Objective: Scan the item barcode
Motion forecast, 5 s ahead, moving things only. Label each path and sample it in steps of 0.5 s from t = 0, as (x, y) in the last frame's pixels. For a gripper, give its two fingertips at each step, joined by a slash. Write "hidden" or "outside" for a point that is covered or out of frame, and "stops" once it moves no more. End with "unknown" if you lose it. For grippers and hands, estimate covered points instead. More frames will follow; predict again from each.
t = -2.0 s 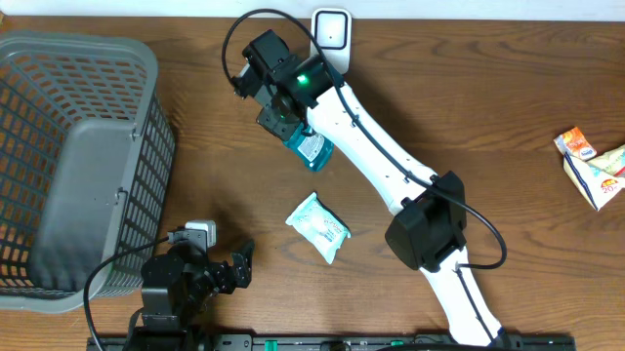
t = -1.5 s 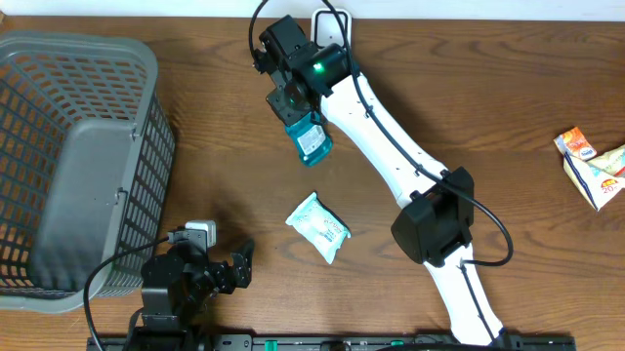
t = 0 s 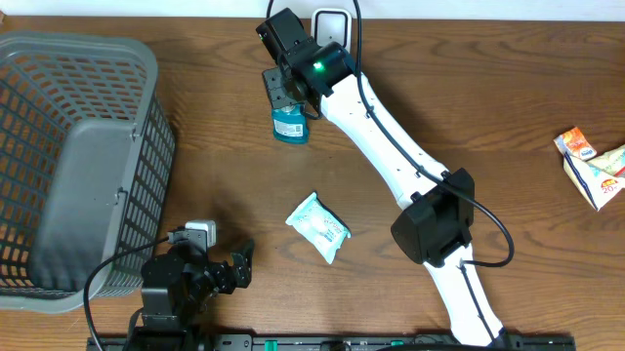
teal mouthwash bottle: (289, 118) (289, 118) (289, 118) (289, 118) (289, 118) (289, 118) (289, 118) (289, 118) (289, 118) (303, 127) (337, 148)
robot's right gripper: (274, 89)/(301, 83) (272, 100)/(315, 77) (275, 120)/(309, 83) (316, 110)/(352, 75) (367, 118)/(410, 76) (349, 133)/(389, 98) (302, 132)/(330, 99) (271, 118)/(295, 84) (266, 105)/(277, 88) (278, 110)/(285, 101) (324, 117)/(328, 110)

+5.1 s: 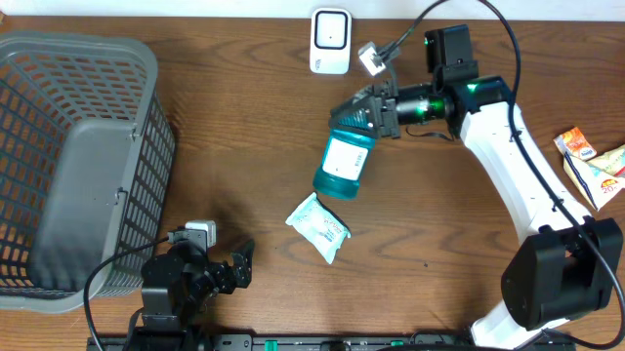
teal mouthwash bottle: (347, 154) hidden hidden (365, 91) (350, 59) (339, 30) (378, 36) (483, 82) (541, 119) (548, 132) (546, 137)
robot's right gripper: (331, 123)/(332, 118) (332, 125)/(337, 120) (325, 110)/(338, 101) (338, 63)/(349, 53) (318, 9)/(326, 0) (308, 13)/(314, 4) (355, 12)/(361, 4) (488, 61)/(499, 54) (569, 101)/(587, 100) (532, 73)/(582, 78) (403, 63)/(448, 62)

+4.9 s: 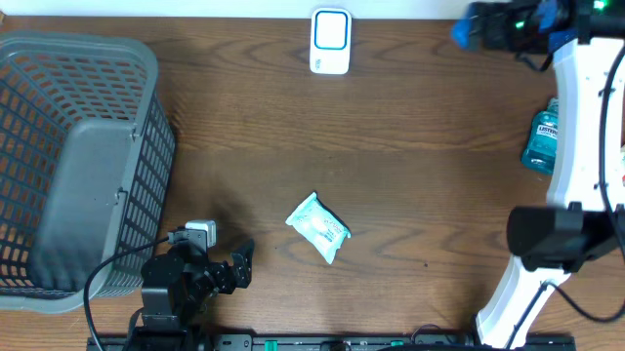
mint green wipes pack: (318, 227) (318, 227) (318, 227) (333, 216) (362, 194) (364, 189) (364, 189) (370, 183) (353, 186) (328, 183) (315, 174)
robot's right gripper: (452, 31)/(503, 34) (303, 179)/(340, 157) (291, 233)/(325, 201) (311, 231)/(336, 210) (348, 186)/(381, 171) (331, 185)/(365, 174) (349, 190)/(373, 184) (371, 195)/(382, 190) (356, 194)/(356, 194) (327, 190)/(327, 190) (315, 176)/(315, 176)

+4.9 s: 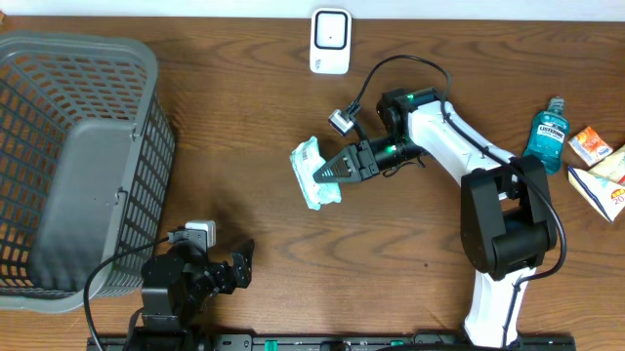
mint green wipes pack: (314, 174) (315, 175) (318, 189) (323, 186) (342, 115) (363, 49) (349, 28) (349, 28) (360, 26) (353, 29) hidden
robot's right gripper: (315, 178)/(315, 178) (318, 182)/(318, 182) (322, 195)/(322, 195) (326, 201)/(326, 201) (346, 114)/(346, 114) (362, 48)/(362, 48) (352, 30)/(352, 30) (348, 33)/(348, 33) (363, 26)/(363, 26) (354, 38)/(354, 38) (408, 49)/(408, 49)

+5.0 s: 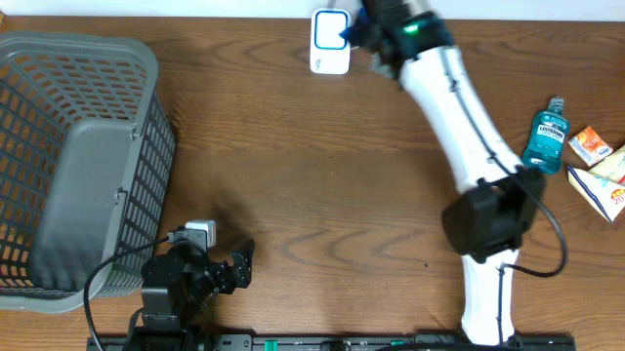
mint green wipes pack: hidden hidden (567, 166) (571, 187) (574, 199) stops
white and yellow snack bag: (603, 183) (603, 183) (603, 183) (611, 181) (617, 179) stops
robot's right gripper: (408, 49)/(408, 49) (526, 119)/(526, 119) (573, 152)/(573, 152) (551, 176)/(585, 188) (564, 103)/(616, 134) (575, 109)/outside (573, 159)/outside (555, 197)/outside (486, 193)/(555, 186) (448, 195)/(502, 187) (446, 200)/(498, 195)

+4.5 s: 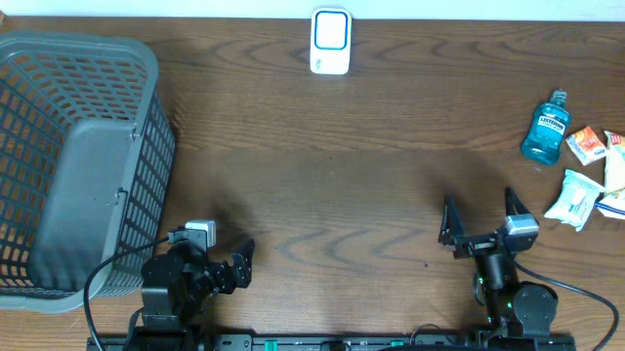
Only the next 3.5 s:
robot's left gripper: (208, 237)/(251, 242) (208, 237)/(251, 242) (208, 237)/(251, 242) (198, 208)/(245, 219) (176, 197)/(228, 203) (167, 199)/(218, 199) stops

